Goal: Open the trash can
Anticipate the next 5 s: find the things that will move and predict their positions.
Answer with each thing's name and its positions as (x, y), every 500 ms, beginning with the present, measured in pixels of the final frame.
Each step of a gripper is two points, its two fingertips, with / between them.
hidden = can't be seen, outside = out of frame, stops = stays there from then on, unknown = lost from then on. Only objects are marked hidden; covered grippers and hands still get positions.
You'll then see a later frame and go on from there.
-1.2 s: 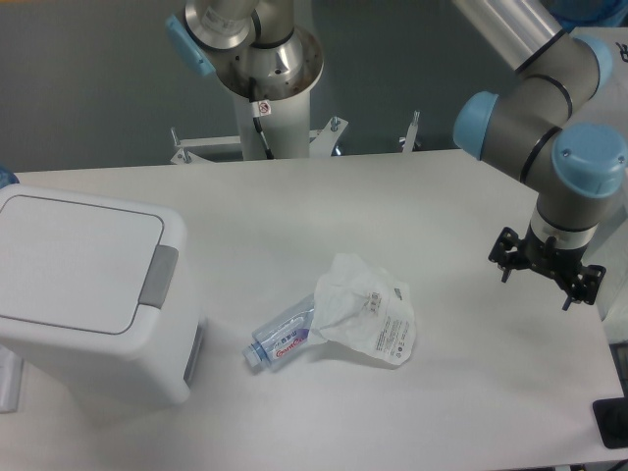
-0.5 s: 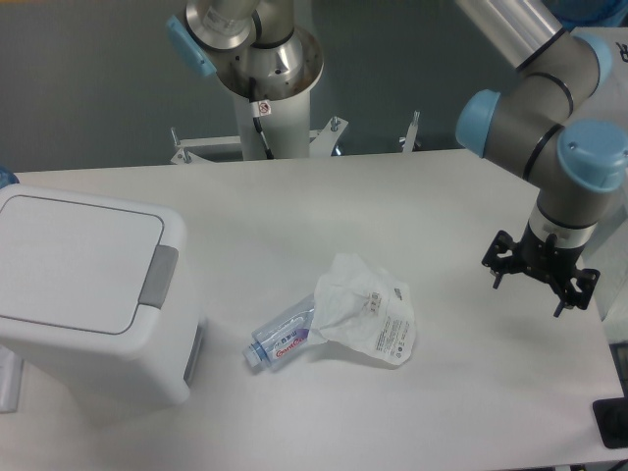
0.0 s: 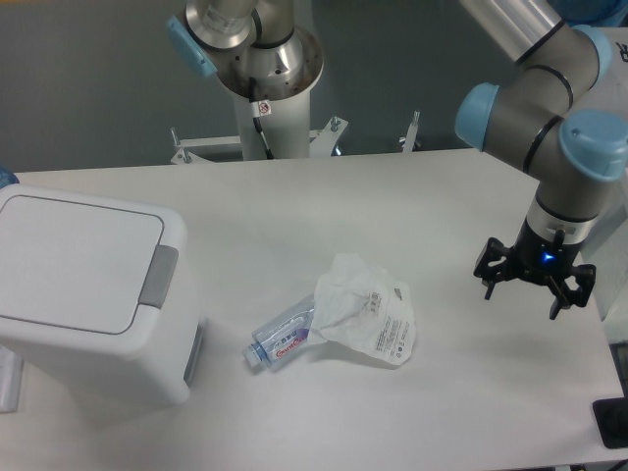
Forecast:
white trash can lid: (75, 263) (75, 263) (75, 263) (75, 263) (75, 263) (75, 263) (75, 263) (75, 263) (75, 263) (75, 263) (66, 253)
gripper: (552, 313)/(491, 296) (519, 320)/(457, 300) (500, 324)/(438, 305) (468, 304)/(402, 289) (454, 258)/(386, 249) (393, 253)/(322, 243) (315, 277)/(240, 259) (270, 293)/(198, 272) (249, 305)/(178, 283) (233, 307)/(162, 283) (233, 308)/(163, 284)

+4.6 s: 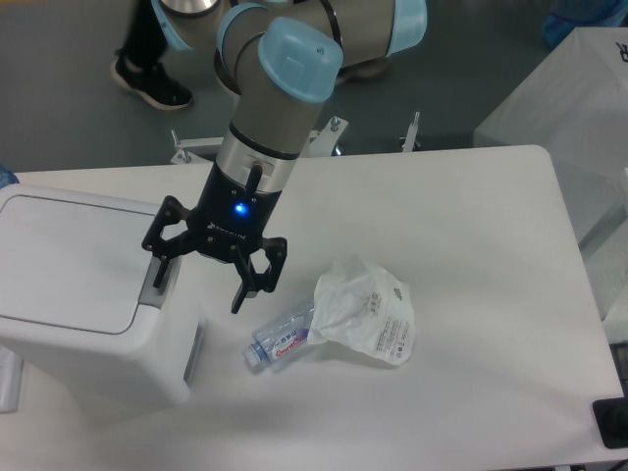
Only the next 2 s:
white trash can lid: (75, 263) (65, 252) (29, 241) (10, 235) (10, 235)
gripper: (232, 306)/(162, 282) (233, 307)/(163, 284) (237, 306)/(167, 284) (281, 304)/(207, 283) (465, 345)/(396, 333)

